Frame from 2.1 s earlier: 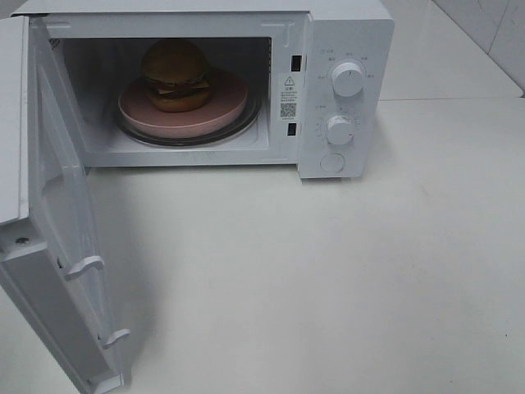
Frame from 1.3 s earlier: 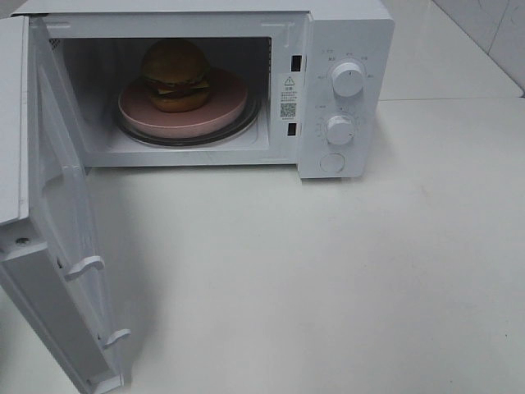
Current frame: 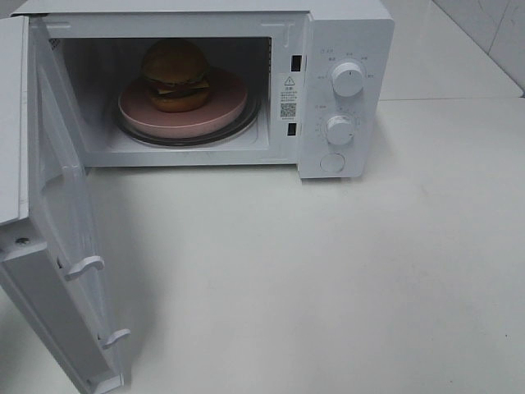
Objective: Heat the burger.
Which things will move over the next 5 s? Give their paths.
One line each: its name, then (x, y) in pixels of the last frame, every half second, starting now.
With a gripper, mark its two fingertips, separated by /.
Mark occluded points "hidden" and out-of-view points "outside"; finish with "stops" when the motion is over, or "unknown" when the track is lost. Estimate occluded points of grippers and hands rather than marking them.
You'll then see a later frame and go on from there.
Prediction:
white microwave door: (52, 199) (94, 173) (135, 148) (162, 126) (168, 109) (169, 105) (168, 103) stops
left gripper: outside outside outside (119, 97)/(123, 102) (158, 73)/(163, 77) (191, 66)/(197, 70) (229, 67)/(235, 70) (263, 67)/(270, 70) (270, 65)/(277, 68) (275, 104)/(281, 109) (235, 171)/(235, 179)

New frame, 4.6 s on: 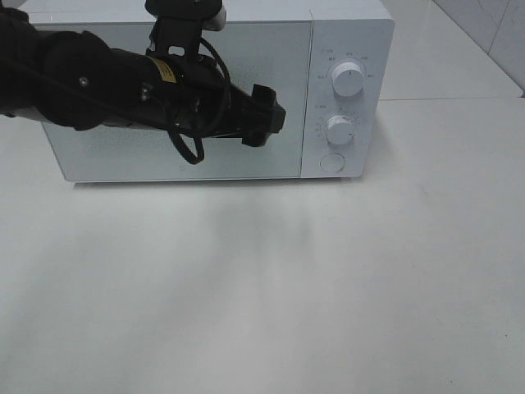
left gripper: (276, 113)/(282, 119) (224, 186)/(224, 193) (115, 185)/(111, 194) outside outside outside outside outside outside outside outside

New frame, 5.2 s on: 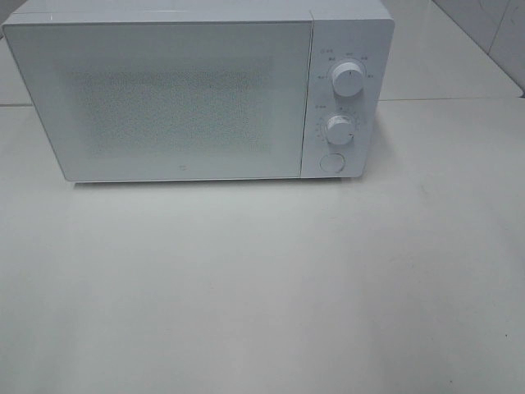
right gripper: outside outside (498, 70)/(523, 68) (470, 99)/(513, 101) (401, 130)/(460, 137) (356, 143)/(412, 149) (329, 129)/(383, 133) (317, 117)/(370, 121) (310, 121)/(363, 123) (313, 125)/(364, 127) (320, 127)/(359, 129)

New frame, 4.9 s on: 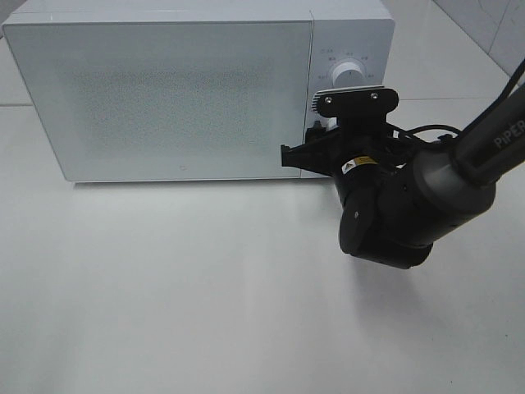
right gripper: (317, 127)/(362, 129) (325, 127)/(353, 129) (327, 124)/(352, 134) (334, 118)/(345, 142) (338, 118)/(341, 142) (341, 117)/(337, 143) (339, 117)/(337, 144) (330, 112)/(332, 149) (321, 111)/(332, 155) (302, 140)/(327, 166) (320, 158)/(349, 163)

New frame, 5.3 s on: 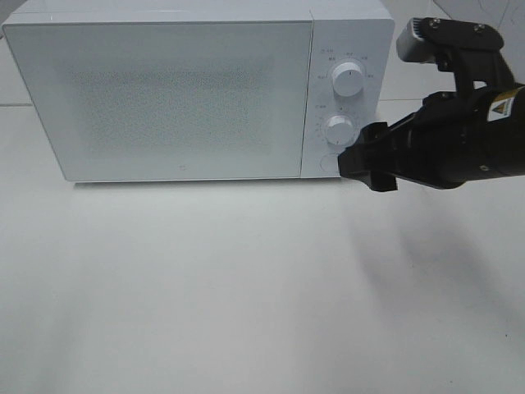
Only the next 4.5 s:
right gripper: (342, 165)/(370, 158) (429, 181)/(450, 172) outside outside outside outside outside outside outside (500, 83)/(523, 82)

